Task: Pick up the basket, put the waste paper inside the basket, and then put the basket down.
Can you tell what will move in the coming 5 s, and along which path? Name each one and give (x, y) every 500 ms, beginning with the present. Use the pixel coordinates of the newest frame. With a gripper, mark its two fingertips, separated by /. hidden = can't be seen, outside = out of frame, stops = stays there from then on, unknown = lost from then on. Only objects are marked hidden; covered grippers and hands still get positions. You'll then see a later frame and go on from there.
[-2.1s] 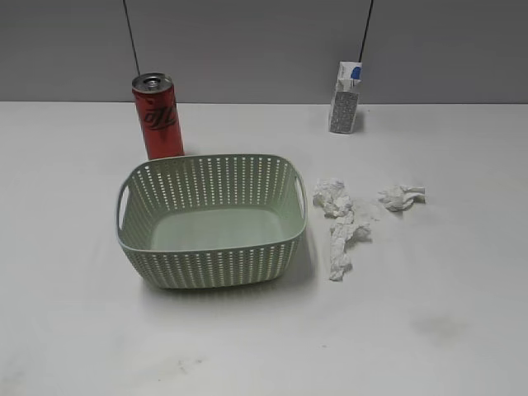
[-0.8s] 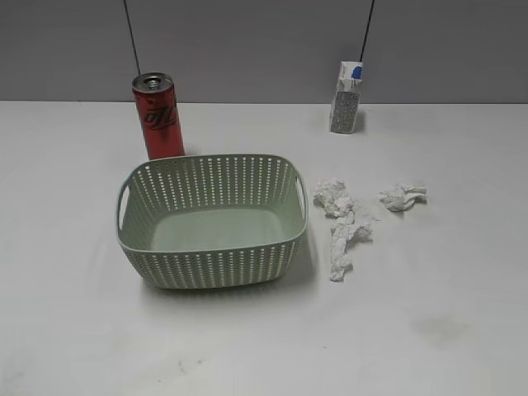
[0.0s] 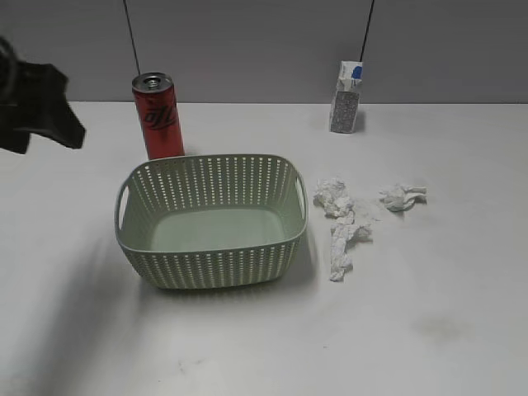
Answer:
green perforated basket: (211, 220) (211, 220) (199, 217) (183, 213) (167, 209) (173, 207) (178, 205) stops
small crumpled white paper: (403, 198) (403, 198) (403, 198) (403, 198) (403, 198) (403, 198) (403, 198) (403, 198) (401, 199) (338, 146) (235, 154)
robot's left gripper: (29, 145)/(74, 146) (115, 205)/(155, 212) (132, 224)/(150, 227) (123, 179)/(124, 179) (96, 191)/(97, 191) (100, 196)/(100, 196) (106, 194)/(107, 194) stops
robot's right gripper: outside outside outside outside outside (513, 142)/outside (410, 179)/(444, 173) (385, 201)/(416, 195) (398, 207)/(401, 206) (358, 154)/(359, 154) (214, 134)/(222, 129)

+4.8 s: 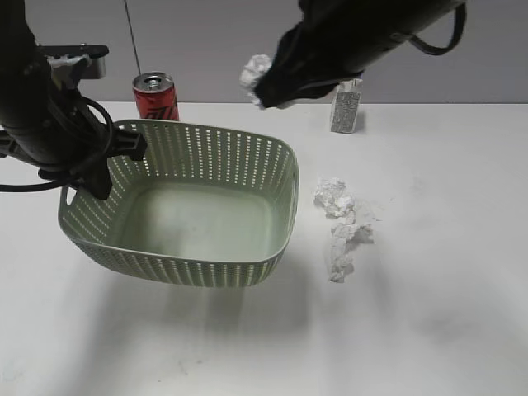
small crumpled white paper: (264, 82) (203, 233) (195, 245) (198, 241) stops
crumpled white paper wad: (333, 198) (333, 198) (333, 198) (333, 198) (334, 200) (305, 104) (241, 145) (197, 223) stops
robot's left gripper: (107, 193)/(108, 193) (110, 194)/(111, 194) (110, 194)/(111, 194) (113, 190)/(114, 190) (114, 189)/(115, 189) (114, 188)/(115, 188) (114, 188)/(115, 188) (114, 189)/(115, 189) (111, 187)/(111, 188) stops
robot's right gripper: (267, 100)/(267, 99) (199, 184)/(235, 154) (303, 84)/(339, 60) (331, 151)/(364, 139) (322, 210)/(345, 201) (331, 121)/(333, 121) (216, 111)/(222, 107) (240, 127)/(272, 98) (350, 196)/(385, 179) (341, 249)/(375, 232) (354, 250)/(357, 249)

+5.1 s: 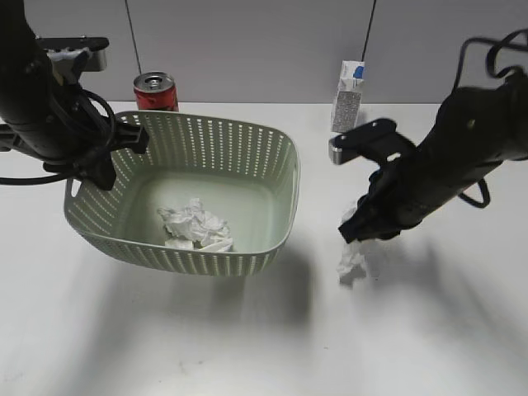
green perforated basket: (183, 193) (187, 186) (188, 185) (198, 180) (211, 181) (227, 189) (239, 196) stops
small crumpled white paper: (199, 240) (203, 234) (204, 235) (212, 227) (221, 222) (230, 222) (237, 221) stops
crumpled white paper wad: (194, 222) (198, 216) (197, 219) (202, 214) (211, 213) (224, 214) (233, 215) stops
long crumpled white paper: (353, 239) (286, 49) (211, 183) (227, 185) (239, 189) (245, 196) (250, 201) stops
robot's left gripper: (112, 184)/(113, 184) (116, 178)/(117, 178) (117, 178)/(118, 178) (118, 181)/(119, 181) (145, 183)/(146, 183) (170, 188)/(190, 188) (122, 162)/(172, 169) outside/(24, 130) outside outside outside
robot's right gripper: (359, 238)/(361, 237) (307, 36)/(310, 35) (205, 180)/(241, 153) (289, 112)/(331, 98) (439, 148)/(483, 145) (453, 170)/(497, 165) (474, 185)/(519, 177) outside outside outside outside

